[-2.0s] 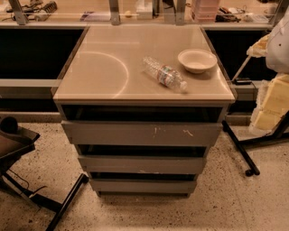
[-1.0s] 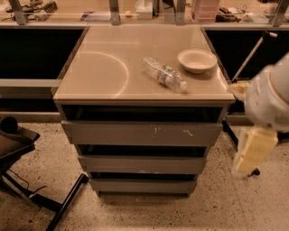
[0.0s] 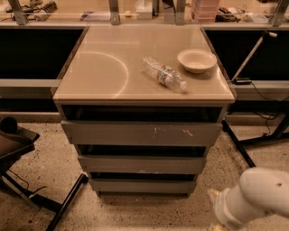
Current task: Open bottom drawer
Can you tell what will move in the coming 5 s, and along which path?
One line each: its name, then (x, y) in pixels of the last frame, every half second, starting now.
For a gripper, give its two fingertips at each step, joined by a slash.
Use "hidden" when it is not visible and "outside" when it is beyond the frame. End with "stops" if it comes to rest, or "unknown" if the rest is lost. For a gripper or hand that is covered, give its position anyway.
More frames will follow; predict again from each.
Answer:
robot gripper with yellow fingers: (209, 191)/(208, 229) (208, 200)/(207, 229) (206, 199)/(203, 229) (194, 192)/(182, 229) (188, 182)/(171, 224) (185, 175)/(166, 216) (182, 176)/(164, 217) (180, 183)/(163, 219) (178, 182)/(162, 215) (176, 181)/(161, 211) (171, 178)/(160, 208)

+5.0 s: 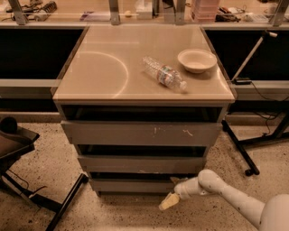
robot gripper with yellow fingers: (171, 178)/(160, 208) (168, 177)/(158, 209) (166, 175)/(155, 205) (165, 174)/(152, 202) (163, 173)/(150, 200) (161, 174)/(151, 197) (158, 175)/(152, 189) (155, 179)/(152, 189) (155, 179)/(152, 189) (157, 182)/(155, 191) (159, 185)/(158, 192)

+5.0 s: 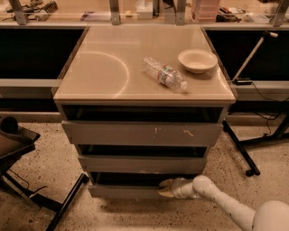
robot gripper with yellow fingers: (159, 185)/(158, 192) (161, 187)/(160, 194) (162, 189)/(161, 196) (162, 189)/(161, 196) (162, 189)/(161, 196) (169, 180)/(161, 205) (173, 176)/(162, 211) (172, 177)/(160, 212) (171, 179)/(159, 213) (170, 180)/(159, 209) (169, 181)/(160, 204)

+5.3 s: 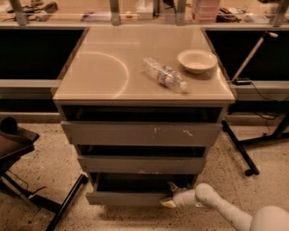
gray drawer: (142, 191) (142, 193) (142, 194) (142, 196) (142, 197) (142, 197) (142, 199) (142, 200) (142, 202) stops
robot gripper with yellow fingers: (168, 182)/(160, 202) (166, 190)/(161, 206) (164, 197)/(161, 210) (164, 199)/(161, 212) (164, 202)/(161, 215) (165, 203)/(161, 216) (163, 208)/(161, 219) (164, 210)/(162, 222) (164, 212)/(162, 224) (165, 215)/(162, 227) (164, 215)/(163, 227)

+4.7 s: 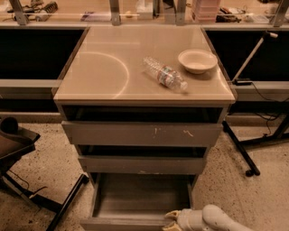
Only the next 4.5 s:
gray drawer: (142, 204) (142, 204) (142, 206) (142, 208) (142, 209) (142, 211) stops
robot gripper with yellow fingers: (165, 216)/(163, 228) (165, 216)/(163, 228) (166, 219)/(163, 229) (166, 225)/(164, 229) (166, 226)/(164, 229) (167, 229)/(165, 229) (169, 229)/(167, 229) (168, 229)/(167, 229) (168, 229)/(167, 229) (173, 222)/(166, 229)

